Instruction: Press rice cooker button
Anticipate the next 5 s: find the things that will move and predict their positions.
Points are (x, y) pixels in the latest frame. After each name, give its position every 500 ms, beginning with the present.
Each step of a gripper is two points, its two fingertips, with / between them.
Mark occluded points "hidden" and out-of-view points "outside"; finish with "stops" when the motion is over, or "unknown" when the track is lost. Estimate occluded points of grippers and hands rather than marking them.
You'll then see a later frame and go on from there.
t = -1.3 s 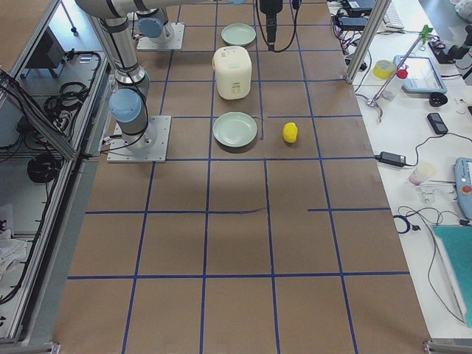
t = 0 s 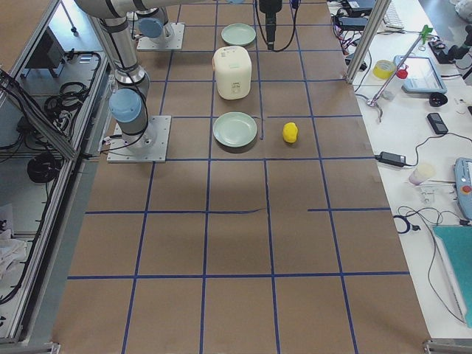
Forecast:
cream rice cooker: (232, 72) (232, 72) (232, 72) (232, 72) (232, 72) (232, 72) (232, 72) (232, 65) (232, 58) stops
black robot gripper: (271, 50)/(271, 49) (260, 51)/(260, 50) (250, 53)/(250, 51) (239, 60)/(239, 58) (236, 62)/(236, 60) (238, 62)/(238, 60) (241, 61)/(241, 60) (253, 59)/(253, 57) (266, 56)/(266, 55) stops

